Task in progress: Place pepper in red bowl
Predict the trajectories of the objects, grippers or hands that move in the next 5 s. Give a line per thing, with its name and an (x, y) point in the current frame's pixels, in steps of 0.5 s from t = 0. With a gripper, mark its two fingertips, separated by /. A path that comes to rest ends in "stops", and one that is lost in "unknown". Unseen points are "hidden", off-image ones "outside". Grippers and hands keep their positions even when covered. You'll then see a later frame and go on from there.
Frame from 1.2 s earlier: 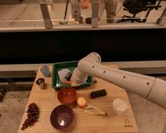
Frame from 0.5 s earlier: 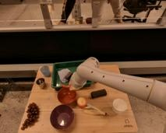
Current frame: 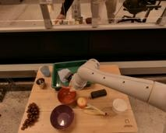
red chili pepper: (67, 88) (65, 90) (63, 92) (63, 95) (64, 96) stops
robot's right gripper: (70, 88)/(70, 87) (67, 91)/(66, 88) (68, 96)/(63, 84) (68, 99)/(62, 83) stops

